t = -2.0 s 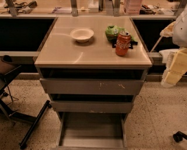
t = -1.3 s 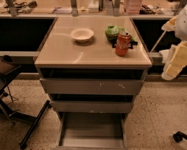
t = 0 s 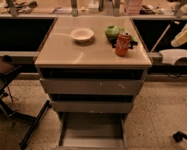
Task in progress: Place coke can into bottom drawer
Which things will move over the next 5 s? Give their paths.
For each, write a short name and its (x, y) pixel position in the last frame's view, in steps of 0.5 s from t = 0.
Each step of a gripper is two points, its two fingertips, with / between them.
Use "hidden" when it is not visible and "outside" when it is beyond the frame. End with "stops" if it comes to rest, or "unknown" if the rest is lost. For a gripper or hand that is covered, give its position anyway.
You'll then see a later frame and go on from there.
robot gripper: (173, 45)/(182, 9) (173, 45)/(181, 10) (159, 45)/(166, 14) (145, 44)/(149, 18) (141, 48)/(145, 24) (136, 52)/(139, 31) (129, 54)/(131, 35) (126, 50)/(128, 30) (124, 49)/(127, 29) (124, 51)/(126, 31) (121, 51)/(123, 35)

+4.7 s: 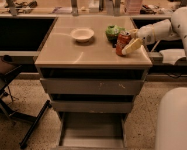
red coke can: (123, 44) (123, 44) (123, 44) (125, 45) (139, 41) (152, 41) (152, 48) (146, 54) (135, 72) (119, 95) (113, 103)
robot gripper: (123, 53)/(125, 33) (120, 49)/(122, 36) (119, 48)/(121, 38) (121, 48)/(123, 40) (133, 45)/(136, 35) (145, 46)/(148, 34) (145, 53)/(149, 41) (139, 59)/(142, 47) (128, 77)/(133, 66) (112, 100)/(117, 90) (107, 108)/(112, 98)

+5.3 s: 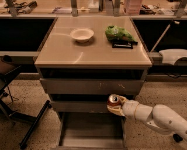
red coke can: (113, 103) (108, 114) (102, 125) (100, 128) (100, 128) (101, 125) (103, 125) (105, 126) (106, 127) (107, 127) hidden
robot gripper: (108, 107)/(112, 97) (102, 118)/(107, 109) (96, 129)/(102, 120) (95, 132)/(101, 124) (95, 132)/(101, 123) (96, 128)/(102, 121) (98, 127)/(105, 121) (101, 129)/(107, 123) (102, 130)/(108, 124) (102, 131)/(108, 124) (101, 132)/(110, 124)

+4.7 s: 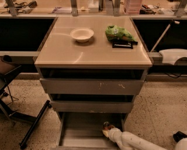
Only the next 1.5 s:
robot gripper: (103, 131)/(108, 125) (101, 133)/(111, 124) (99, 134)/(113, 124) (97, 136)/(115, 124)

